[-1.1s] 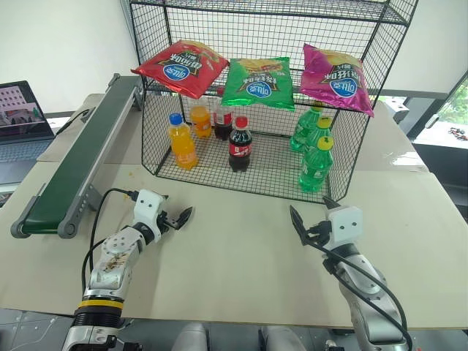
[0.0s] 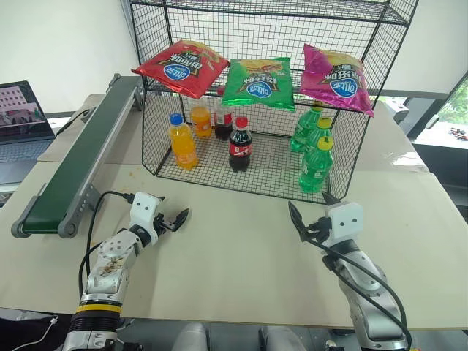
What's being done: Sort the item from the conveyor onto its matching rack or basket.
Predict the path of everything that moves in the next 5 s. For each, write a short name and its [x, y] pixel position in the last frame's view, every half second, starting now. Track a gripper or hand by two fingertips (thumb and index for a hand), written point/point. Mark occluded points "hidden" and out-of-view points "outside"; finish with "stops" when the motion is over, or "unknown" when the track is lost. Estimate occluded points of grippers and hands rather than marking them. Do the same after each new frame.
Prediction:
red chip bag: [182, 67] [128, 64] [82, 64] [113, 83] [98, 102] [84, 121] [71, 145] [58, 169] [41, 200] [35, 205] [78, 133]
left gripper: [165, 197]/[189, 208] [164, 194]/[189, 205] [162, 191]/[187, 201] [159, 190]/[184, 200] [142, 195]/[164, 200] [67, 204]/[74, 209] [42, 210]/[53, 226] [18, 216]/[31, 242] [13, 221]/[25, 243] [23, 216]/[28, 228] [79, 142]/[81, 148]
right gripper: [289, 201]/[322, 192] [288, 201]/[321, 191] [288, 200]/[321, 191] [286, 199]/[319, 190] [274, 198]/[305, 184] [234, 208]/[250, 173] [222, 208]/[233, 169] [209, 209]/[215, 165] [208, 210]/[214, 164] [208, 205]/[217, 160] [217, 179]/[236, 140]
human hand: outside outside [52, 57]/[75, 71] [100, 88]/[107, 99] [74, 102]/[75, 115] outside outside outside outside outside outside

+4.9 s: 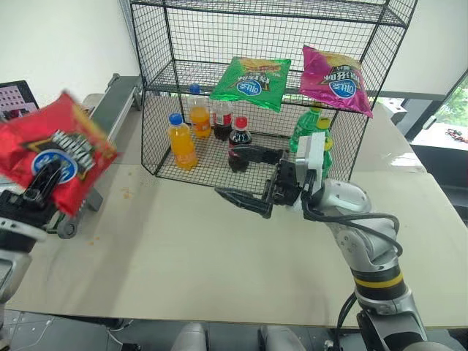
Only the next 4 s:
red chip bag: [54, 152] [173, 59] [178, 61] [167, 56] [180, 88] [178, 63] [180, 60] [181, 70] [181, 71]
left gripper: [58, 161]/[60, 167] [162, 64]/[164, 72] [172, 70]/[174, 76] [164, 66]/[167, 72] [173, 95]/[175, 100] [181, 64]/[184, 69] [179, 54]/[183, 66] [166, 56]/[175, 87] [151, 105]/[157, 109]
right gripper: [214, 189]/[230, 149] [227, 137]/[262, 102] [238, 129]/[277, 93] [244, 124]/[285, 87] [244, 123]/[284, 87] [241, 112]/[284, 74] [241, 112]/[285, 74] [240, 118]/[283, 83] [237, 132]/[279, 102]

